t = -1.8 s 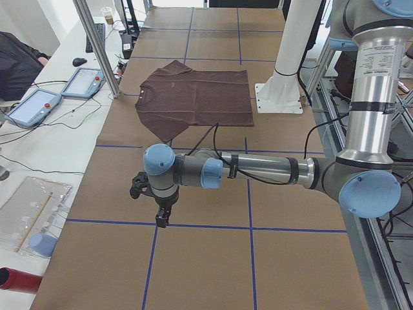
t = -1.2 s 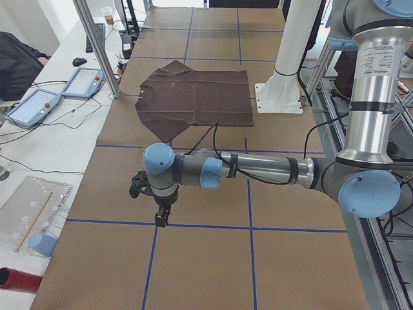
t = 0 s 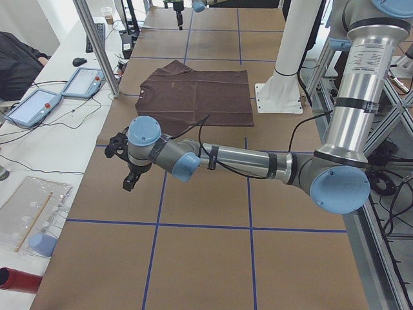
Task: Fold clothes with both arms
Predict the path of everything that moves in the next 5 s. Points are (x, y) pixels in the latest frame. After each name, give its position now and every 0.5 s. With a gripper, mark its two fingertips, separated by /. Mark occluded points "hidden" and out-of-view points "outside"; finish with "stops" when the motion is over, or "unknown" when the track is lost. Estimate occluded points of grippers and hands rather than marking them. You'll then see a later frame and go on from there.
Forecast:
robot's left gripper: (131, 187)/(144, 168) (130, 184)/(143, 165) (129, 184)/(142, 165) (128, 183)/(142, 164) (128, 182)/(141, 164) (127, 182)/(140, 163) stops
robot's right gripper: (182, 30)/(180, 26) (176, 50)/(175, 44) (174, 59)/(174, 53) (175, 62)/(175, 55) (176, 63)/(176, 57) (177, 64)/(177, 58) (177, 64)/(177, 60) (176, 62)/(176, 62) (170, 63)/(170, 63) (167, 72)/(167, 72) (170, 80)/(170, 80)

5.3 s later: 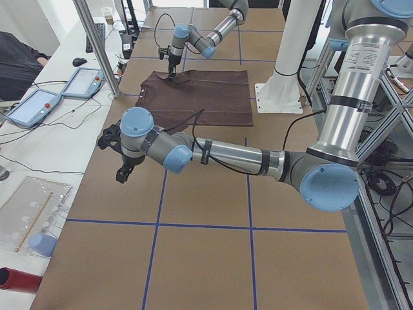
robot's left gripper: (125, 179)/(138, 160) (128, 171)/(139, 152) (142, 148)/(148, 131) (162, 139)/(164, 124) (167, 141)/(168, 128) (165, 143)/(166, 130) (164, 146)/(164, 133) (163, 147)/(163, 134) (162, 145)/(163, 134) (162, 143)/(163, 136) (163, 141)/(163, 138)
robot's right gripper: (170, 81)/(170, 80) (171, 77)/(171, 72) (175, 60)/(176, 54) (178, 50)/(178, 44) stops

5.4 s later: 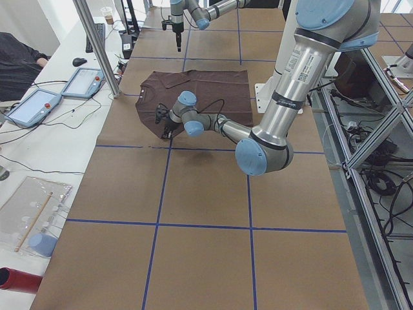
robot's left gripper: (164, 137)/(164, 136) (165, 120)/(165, 120) (173, 105)/(173, 105) (175, 101)/(175, 101) (173, 100)/(173, 100) (174, 102)/(174, 94) (185, 106)/(185, 94) (196, 111)/(196, 98) stops
robot's right gripper: (180, 52)/(180, 46) (180, 52)/(180, 46) (180, 52)/(180, 46) (180, 52)/(180, 46) (180, 52)/(180, 46) (180, 51)/(180, 46) (188, 53)/(189, 47) (215, 57)/(216, 51) (236, 68)/(237, 61) (241, 73)/(242, 66) (242, 74)/(243, 68)

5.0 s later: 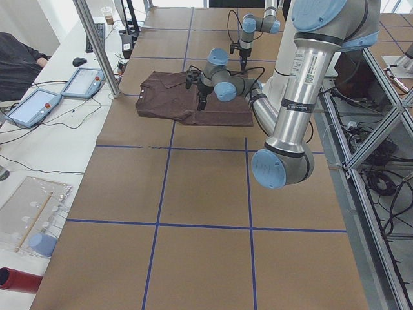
robot's left gripper: (198, 110)/(199, 96) (198, 110)/(199, 96) (199, 110)/(199, 96) (210, 116)/(208, 102) (240, 122)/(233, 109) (253, 130)/(246, 119) (256, 129)/(249, 119) (256, 130)/(249, 120) (254, 128)/(250, 122) (253, 127)/(251, 124) (252, 122)/(251, 122)
robot's right gripper: (242, 74)/(243, 68) (243, 74)/(244, 70) (243, 72)/(243, 72) (240, 67)/(240, 67) (237, 63)/(237, 63) (236, 63)/(236, 63) stops

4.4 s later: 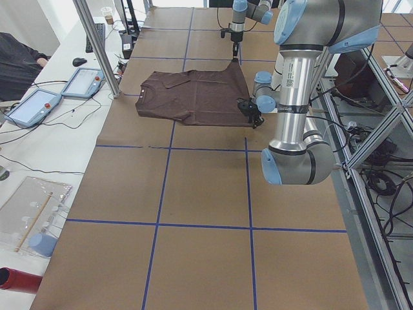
dark brown T-shirt: (196, 96) (197, 97) (197, 97) (201, 97) (205, 96) (202, 96) (196, 96) (191, 97) (189, 98) stops
robot's left gripper: (254, 128)/(250, 123) (252, 124)/(251, 124) (254, 116)/(254, 115) (267, 107)/(266, 107) (262, 105)/(261, 105) (232, 104)/(232, 103) (207, 110)/(207, 109) (188, 116)/(188, 116) (177, 115)/(177, 114) (174, 111)/(174, 110) (171, 115)/(170, 111)
robot's right gripper: (234, 62)/(234, 62) (234, 61)/(234, 61) (239, 58)/(239, 58) (254, 54)/(254, 53) (245, 53)/(245, 53) (223, 54)/(223, 54) (198, 54)/(198, 54) (182, 54)/(182, 54) (176, 57)/(176, 57) (178, 61)/(178, 61) (178, 63)/(179, 62)

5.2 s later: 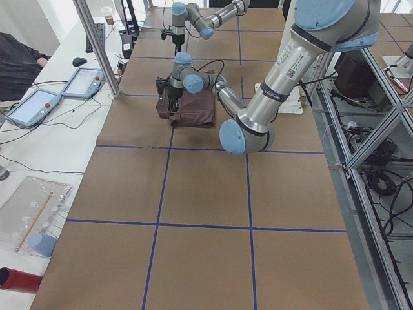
dark brown T-shirt: (188, 99) (188, 99) (188, 99) (188, 99) (189, 98) (191, 97) (199, 93) (207, 89) (214, 85) stops
robot's left gripper: (170, 116)/(168, 109) (171, 113)/(168, 102) (173, 108)/(170, 96) (174, 106)/(171, 95) (174, 106)/(171, 95) (174, 105)/(171, 94) (175, 105)/(171, 94) (183, 104)/(179, 93) (216, 106)/(210, 96) (231, 108)/(224, 101) (231, 110)/(227, 106)
robot's right gripper: (177, 64)/(178, 60) (188, 67)/(190, 61) (206, 71)/(207, 64) (212, 74)/(213, 68) (213, 75)/(213, 72) (215, 70)/(215, 70) (241, 61)/(241, 61) (254, 63)/(254, 60) (232, 57)/(233, 52) (225, 53)/(226, 49) (224, 53)/(225, 49)

